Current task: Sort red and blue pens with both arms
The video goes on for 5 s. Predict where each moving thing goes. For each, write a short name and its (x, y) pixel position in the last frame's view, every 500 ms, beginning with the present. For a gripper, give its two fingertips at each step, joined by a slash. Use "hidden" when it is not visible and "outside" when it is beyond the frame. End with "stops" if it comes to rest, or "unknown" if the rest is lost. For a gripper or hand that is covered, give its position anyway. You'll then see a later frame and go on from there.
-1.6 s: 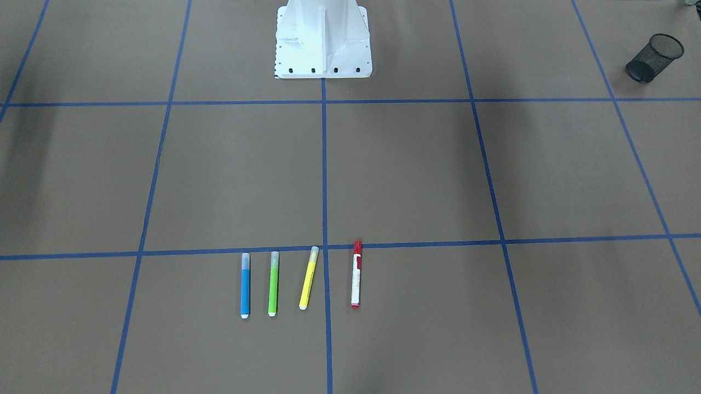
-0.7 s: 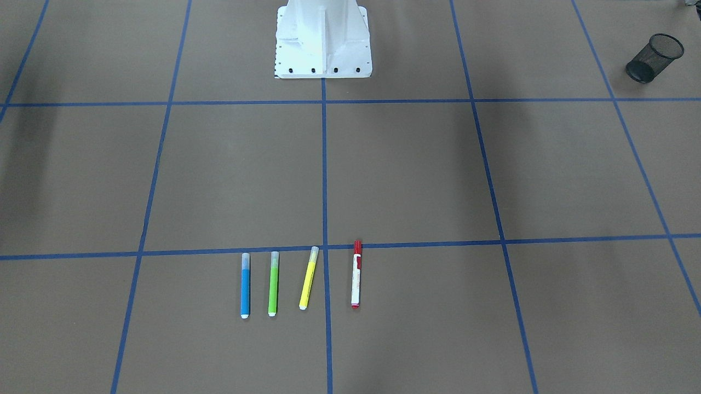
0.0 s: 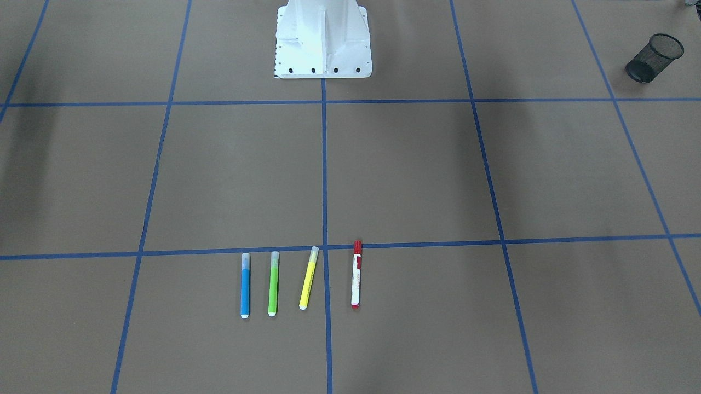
robot's left gripper: outside outside outside outside outside outside/(667, 133) (613, 170)/(570, 162) (503, 200)/(459, 192) (431, 242)/(390, 236) (392, 244)/(358, 239) (374, 245)/(347, 241)

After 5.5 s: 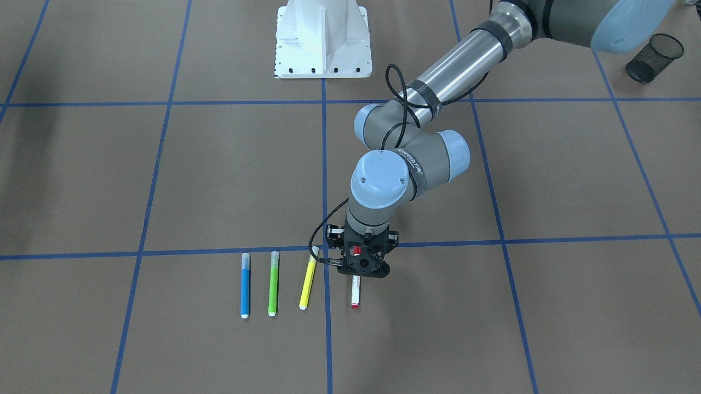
red and white marker: (356, 274) (356, 274) (356, 274) (356, 274) (356, 274) (380, 275) (439, 279) (498, 283) (602, 270) (697, 258) hidden
robot's left gripper: (369, 253)/(343, 250) (365, 252)/(343, 249) (366, 252)/(345, 250) (365, 253)/(350, 251) (361, 252)/(354, 251) (370, 251)/(362, 250) (419, 249)/(411, 249) (491, 255)/(484, 256) (600, 252)/(592, 254) (686, 235)/(679, 238) outside

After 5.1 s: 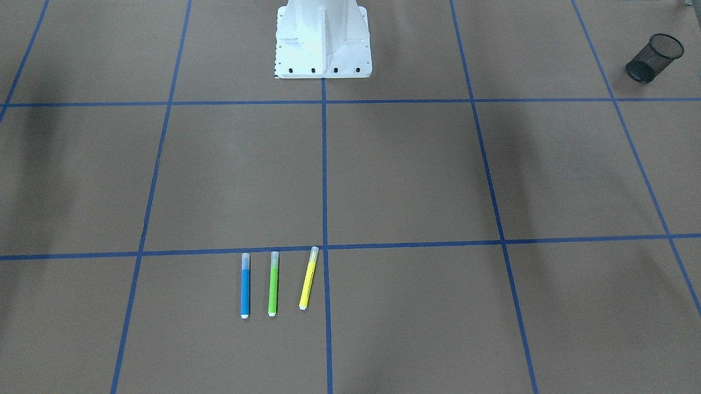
red and white marker: hidden hidden hidden hidden hidden (698, 46) (691, 37) (684, 29) (679, 26) (674, 26) (670, 27)
robot's left gripper: outside outside outside outside (696, 50)/(695, 55) (690, 31)/(689, 36) (680, 16)/(680, 21) (680, 13)/(679, 19) (677, 13)/(677, 18) (672, 13)/(672, 18) (670, 14)/(670, 19)

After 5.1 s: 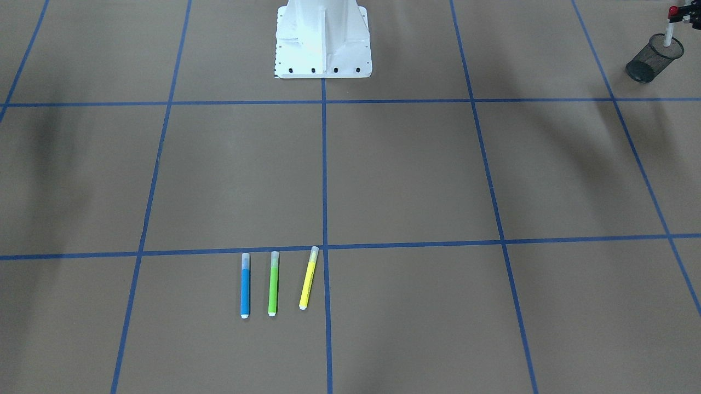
red and white marker: (669, 27) (664, 37) (659, 47) (655, 54) stops
robot's left gripper: (670, 15)/(669, 19) (669, 16)/(668, 21) (678, 15)/(676, 34) outside outside outside outside outside outside outside outside
robot's right gripper: outside outside outside (0, 173)/outside (11, 174)/outside (20, 181)/outside (41, 202)/outside (121, 231)/(76, 231) (206, 241)/(163, 239) (247, 257)/(206, 254) (260, 263)/(225, 260)

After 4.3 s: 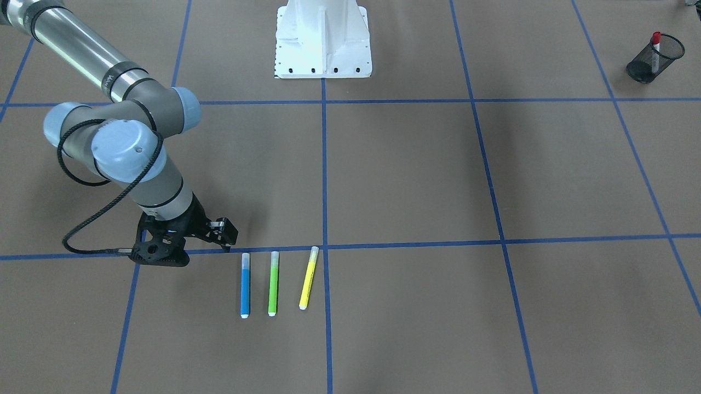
blue marker: (245, 286) (245, 286) (239, 287) (231, 288) (205, 290) (114, 297) hidden hidden hidden hidden hidden
robot's right gripper: (237, 250)/(196, 247) (258, 264)/(221, 261) (259, 260)/(233, 258) (249, 260)/(241, 259) (199, 262)/(192, 261) (88, 268)/(80, 267) outside outside outside outside outside

